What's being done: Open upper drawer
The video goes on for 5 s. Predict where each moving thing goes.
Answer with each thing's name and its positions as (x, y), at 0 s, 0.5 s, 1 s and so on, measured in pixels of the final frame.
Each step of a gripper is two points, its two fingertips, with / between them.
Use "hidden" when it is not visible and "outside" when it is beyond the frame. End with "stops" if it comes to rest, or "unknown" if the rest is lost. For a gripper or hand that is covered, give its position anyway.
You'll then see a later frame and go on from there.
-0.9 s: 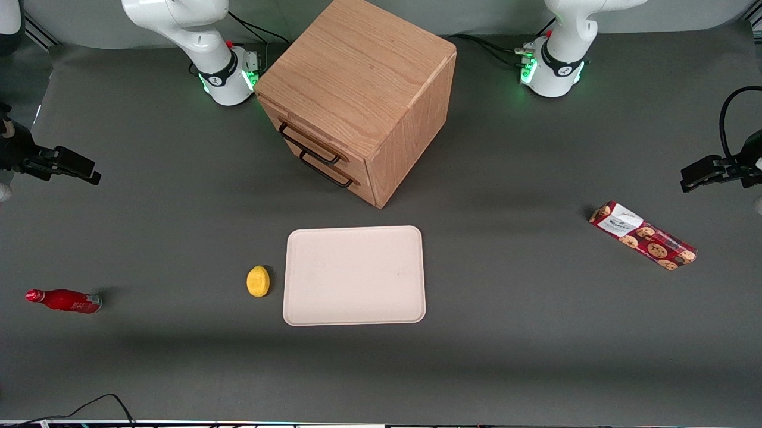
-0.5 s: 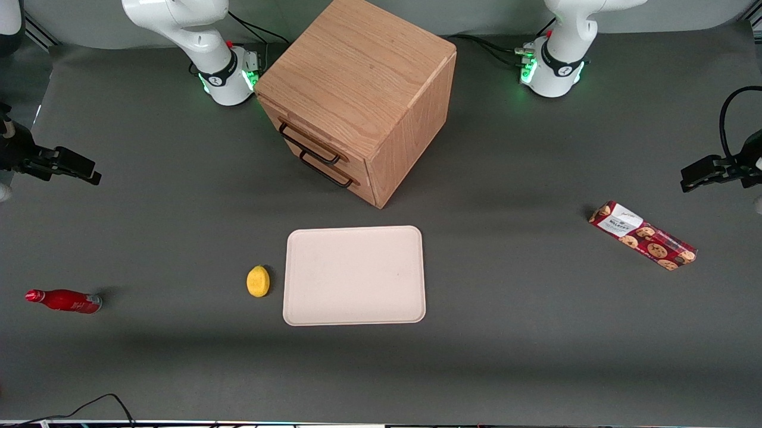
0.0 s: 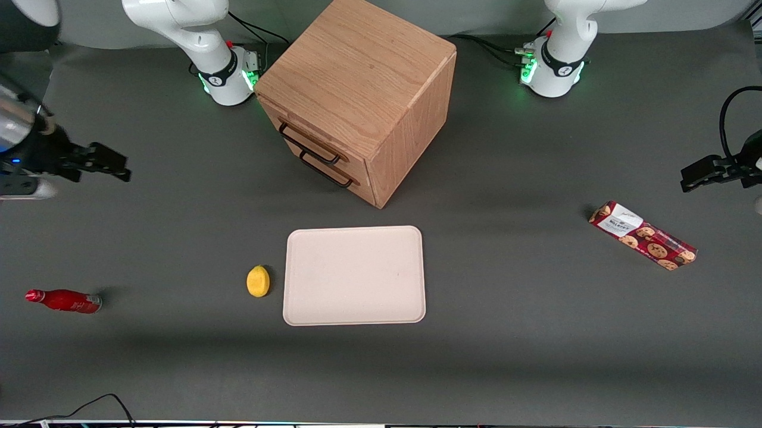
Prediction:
wooden upper drawer with black handle: (351, 105) (351, 105) (351, 105) (351, 105) (351, 105) (351, 105) (351, 105) (350, 107) (349, 110) (344, 114) (335, 125)
gripper: (86, 178)/(132, 177) (163, 172)/(207, 157) (230, 169)/(265, 144) (261, 172)/(290, 146) (277, 173)/(305, 147) (284, 173)/(310, 148) (289, 175)/(315, 150) (294, 181)/(319, 156) (295, 183)/(320, 159) (291, 188)/(316, 164) (277, 200)/(303, 178)

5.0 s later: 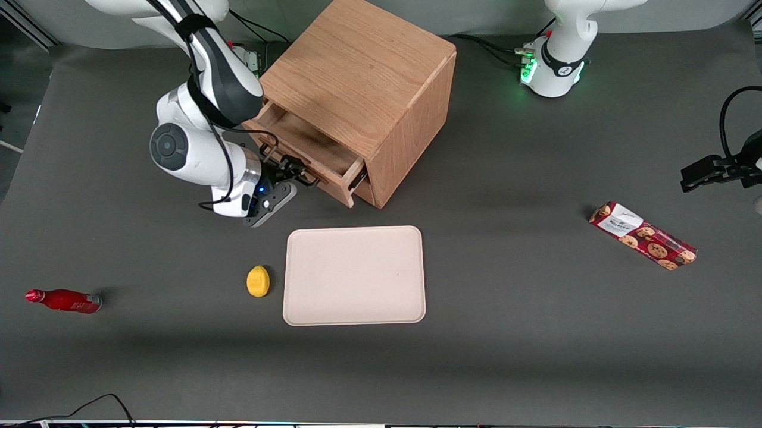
wooden upper drawer with black handle: (335, 125) (322, 137) (314, 145) (307, 153) (299, 160) (291, 167) (287, 170) (286, 171) (283, 175) stops
gripper: (277, 201)/(303, 178) (262, 212)/(289, 189) (251, 223)/(279, 201) (244, 231)/(272, 210) (234, 240)/(263, 219) (224, 249)/(253, 228) (219, 253)/(248, 232) (217, 254)/(246, 234) (209, 255)/(239, 233) (200, 249)/(231, 226) (120, 226)/(161, 209)

